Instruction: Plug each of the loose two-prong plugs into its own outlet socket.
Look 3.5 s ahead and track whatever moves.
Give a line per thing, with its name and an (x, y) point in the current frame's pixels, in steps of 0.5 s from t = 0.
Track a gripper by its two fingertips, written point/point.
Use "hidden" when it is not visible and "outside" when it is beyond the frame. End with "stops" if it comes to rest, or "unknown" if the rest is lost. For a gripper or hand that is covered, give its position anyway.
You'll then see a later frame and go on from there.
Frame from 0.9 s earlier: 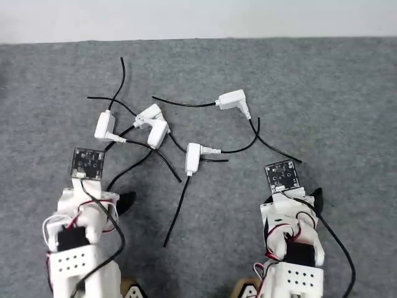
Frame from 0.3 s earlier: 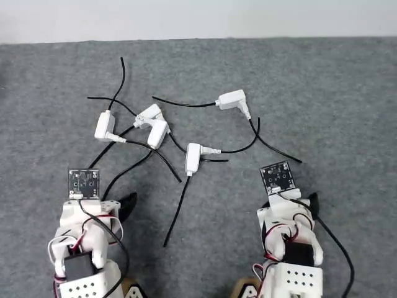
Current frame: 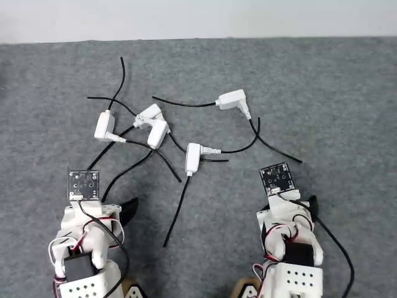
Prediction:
left gripper: (138, 198)/(84, 202) (136, 192)/(90, 215) stops

